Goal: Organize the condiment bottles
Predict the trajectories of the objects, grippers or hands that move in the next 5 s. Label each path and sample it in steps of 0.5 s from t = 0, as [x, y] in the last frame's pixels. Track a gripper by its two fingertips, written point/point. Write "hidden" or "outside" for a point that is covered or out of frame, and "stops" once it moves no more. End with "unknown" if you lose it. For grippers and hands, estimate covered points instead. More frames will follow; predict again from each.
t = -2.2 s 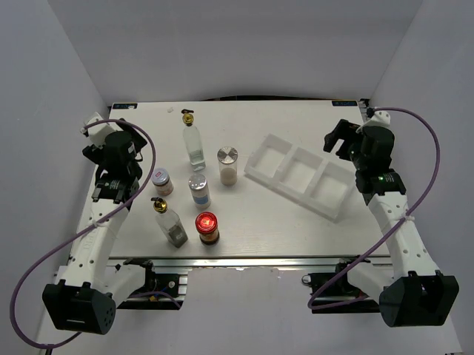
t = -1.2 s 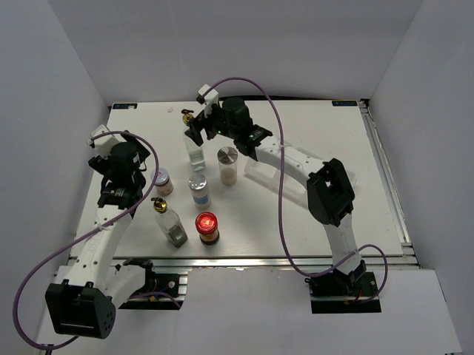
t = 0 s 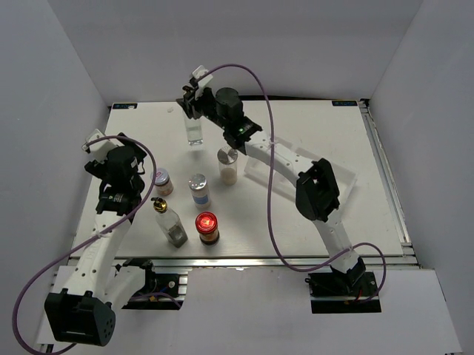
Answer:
clear glass bottle with gold spout: [192, 121] [278, 112] [345, 157] [349, 153] [346, 161] [343, 163] [346, 163] [349, 164] stops
robot's left gripper: [108, 163]/[129, 145] [108, 164]/[128, 145] [109, 167]/[130, 149] [109, 168]/[129, 149] [109, 168]/[129, 149] [109, 167]/[130, 149] [109, 167]/[130, 149] [109, 167]/[130, 149] [110, 167]/[131, 149] [110, 168]/[131, 150] [122, 157]/[144, 142]
robot's right gripper: [178, 98]/[186, 91] [285, 71]/[297, 68] [352, 117]/[365, 119] [354, 130]/[366, 133] [345, 138]/[357, 138] [338, 140]/[347, 137] [342, 138]/[352, 135] [346, 133]/[367, 129] [364, 130]/[391, 134] [356, 104]/[388, 98] [227, 186]/[235, 161]

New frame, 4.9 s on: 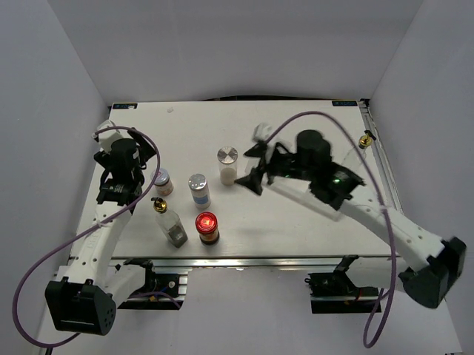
gold-spout bottle with dark contents: [170, 223] [170, 223] [170, 223] [170, 217] [199, 188] [282, 155] [327, 169] [338, 173] [337, 175] [338, 179] [338, 179]
robot's right gripper: [234, 179]/[243, 154] [173, 221]/[175, 193] [147, 216]/[151, 196] [147, 216]/[148, 205] [172, 160]/[173, 147] [287, 130]/[299, 125] [331, 142]/[345, 143] [343, 142]/[355, 143] [338, 150]/[349, 151] [337, 146]/[364, 152] [337, 127]/[367, 130]

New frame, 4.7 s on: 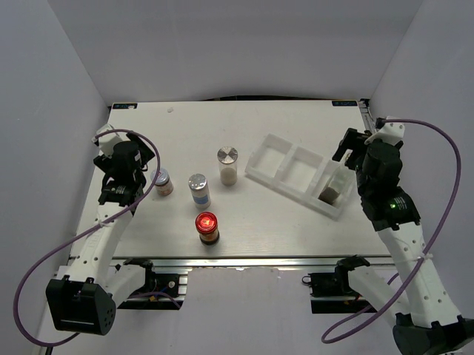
silver-lid shaker with beige powder: [228, 166] [228, 166] [228, 166] [228, 166] [229, 150] [288, 135] [306, 149] [305, 154] stops
blue-label shaker: [199, 191] [199, 191] [199, 191] [199, 191] [199, 191] [199, 191] [199, 191] [200, 189] [203, 175] [218, 159] [267, 154]
robot's left gripper: [119, 162]/[140, 146] [131, 160]/[152, 146] [157, 159]/[179, 148] [178, 175]/[201, 168] [180, 174]/[204, 168] [185, 181]/[209, 177] [188, 183]/[209, 181] [190, 181]/[208, 180] [193, 170]/[210, 169] [205, 151]/[223, 151] [256, 141]/[273, 147]
robot's right gripper: [342, 141]/[371, 148] [276, 113]/[304, 104] [222, 162]/[237, 149] [220, 162]/[232, 150] [218, 154]/[231, 142] [277, 126]/[296, 119] [295, 141]/[315, 138] [294, 145]/[313, 143] [293, 141]/[315, 140] [298, 128]/[323, 127] [313, 94]/[342, 91]

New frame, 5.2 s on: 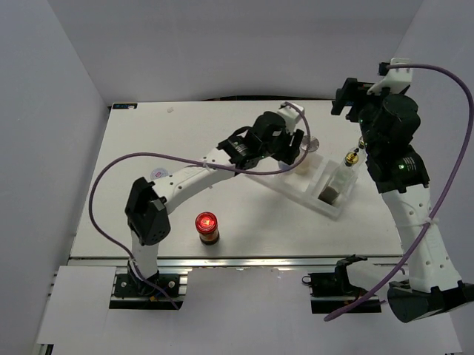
blue-label shaker: [290, 154] [298, 163] [300, 168] stops
red-lid sauce jar: [207, 228] [207, 228] [207, 228] [207, 228] [207, 228] [207, 228] [207, 228] [207, 228] [208, 227] [225, 197] [260, 138]
robot's left gripper: [282, 143]/[298, 152] [296, 155]/[310, 165] [298, 158]/[312, 167] [298, 151]/[318, 164] [263, 132]/[287, 143] [158, 140]/[183, 133] [134, 158]/[156, 145] [137, 161]/[159, 149] stops
robot's right gripper: [339, 89]/[371, 91] [348, 103]/[379, 108] [349, 106]/[380, 110] [343, 107]/[373, 109] [314, 115]/[340, 107] [252, 141]/[270, 123] [203, 213]/[213, 191] [194, 231]/[204, 209] [198, 231]/[208, 214] [217, 194]/[231, 180] [252, 131]/[270, 123]

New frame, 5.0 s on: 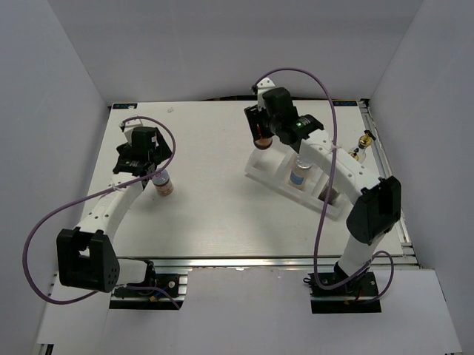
red-lid sauce jar: [264, 132] [275, 136] [275, 138] [277, 143] stops
small white-lid jar: [162, 181] [162, 181] [162, 181] [162, 181] [162, 181] [162, 181] [178, 180] [234, 155] [264, 152] [267, 158] [267, 160]
robot's left gripper: [140, 161]/[162, 150] [141, 162]/[163, 151] [140, 165]/[161, 152] [140, 170]/[161, 157] [142, 175]/[163, 163] [150, 180]/[167, 171] [166, 178]/[183, 172] [233, 131]/[251, 131] [257, 146]/[273, 150] [258, 152]/[275, 156] [259, 145]/[281, 151]
robot's right gripper: [253, 129]/[271, 121] [262, 132]/[279, 125] [265, 134]/[282, 129] [266, 134]/[286, 129] [270, 117]/[293, 113] [308, 109]/[337, 110] [330, 128]/[358, 134] [357, 131]/[386, 143] [356, 132]/[384, 144] [352, 131]/[381, 141] [340, 122]/[370, 128]

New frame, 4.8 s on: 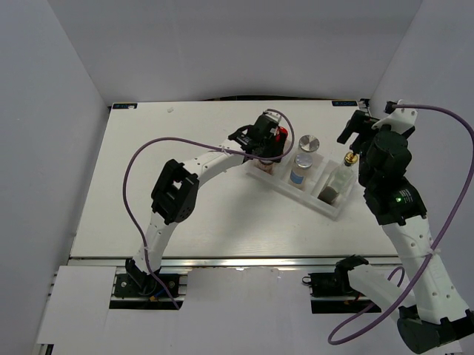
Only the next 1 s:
robot's left gripper: [258, 151]/[278, 157] [248, 122]/[273, 127] [142, 132]/[167, 122]
robot's right gripper: [350, 121]/[381, 129] [319, 121]/[348, 121] [288, 129]/[311, 124]

